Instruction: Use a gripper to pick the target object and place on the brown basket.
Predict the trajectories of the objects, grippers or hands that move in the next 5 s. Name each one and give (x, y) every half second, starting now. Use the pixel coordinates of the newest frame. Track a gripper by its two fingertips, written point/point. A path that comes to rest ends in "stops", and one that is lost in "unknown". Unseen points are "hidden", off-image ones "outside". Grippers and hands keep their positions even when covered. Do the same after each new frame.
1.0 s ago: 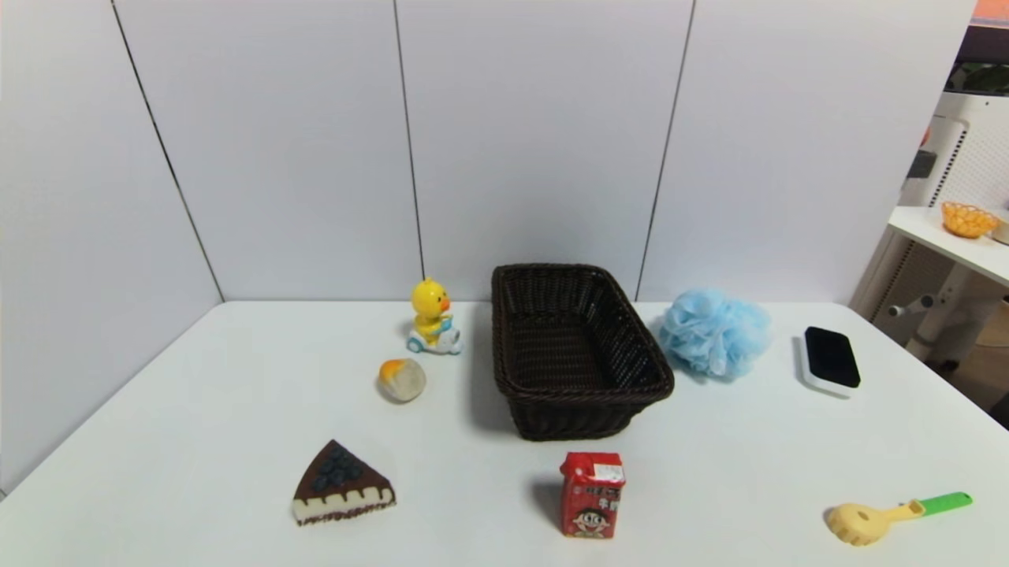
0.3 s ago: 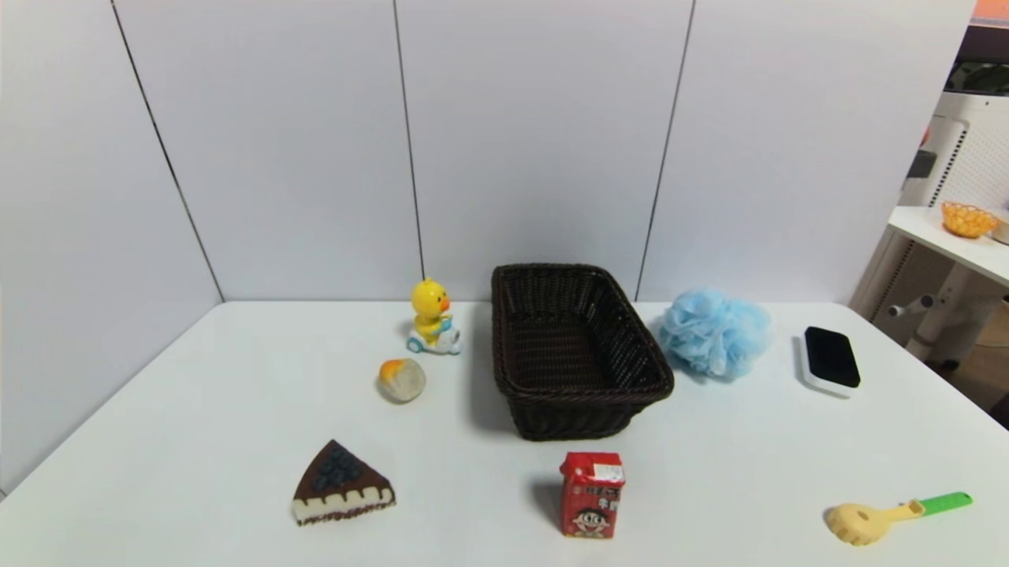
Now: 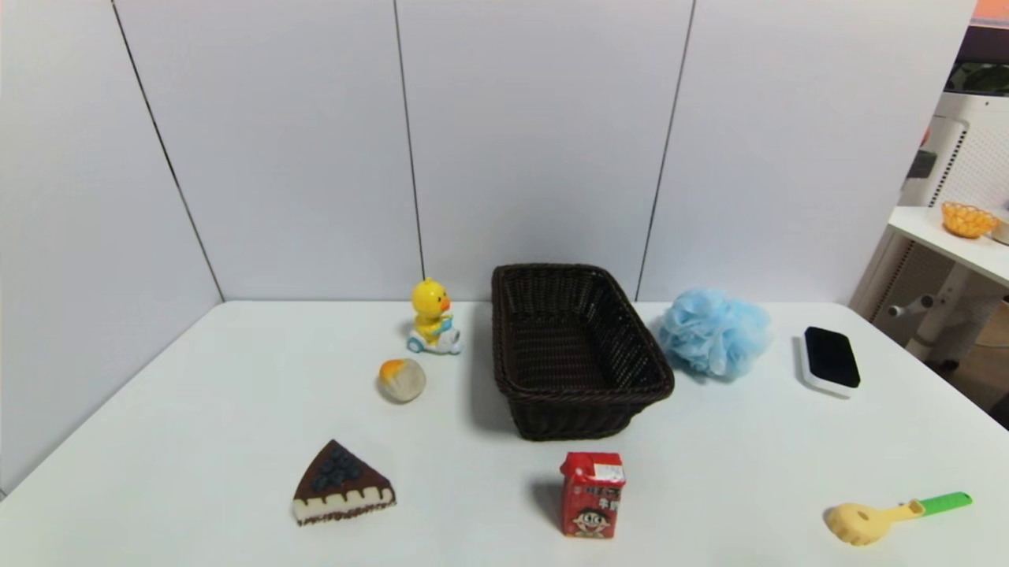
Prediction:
blue bath pouf: (714, 334) (714, 334) (714, 334) (714, 334) (715, 335) (716, 338) (714, 340) (713, 333) (715, 269) (685, 252) (635, 280)
black robot gripper: outside outside (843, 139)/(847, 132) (706, 257)/(735, 245) (667, 313)/(713, 297) (663, 335)/(713, 317) (670, 338)/(697, 327) (680, 325)/(688, 320) (680, 258)/(687, 254) (655, 235)/(667, 228) (615, 251)/(639, 242)

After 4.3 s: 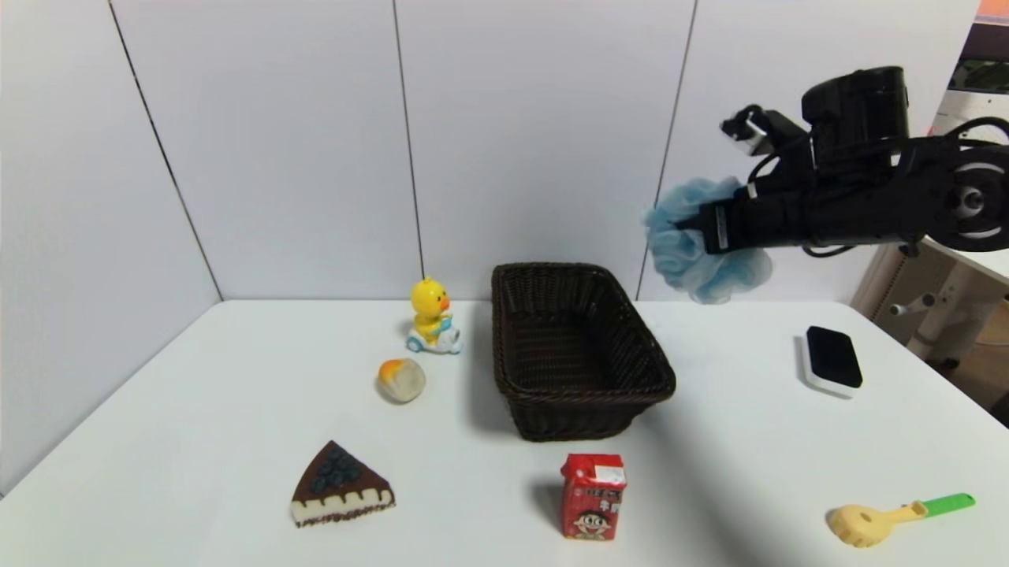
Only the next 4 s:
blue bath pouf: (708, 239) (658, 267) (609, 295) (563, 322) (564, 331) stops
black robot gripper: (673, 227)/(679, 222) (633, 243)/(652, 236) (594, 260)/(625, 249) (565, 271)/(609, 256) (691, 203)/(747, 176) outside outside outside outside

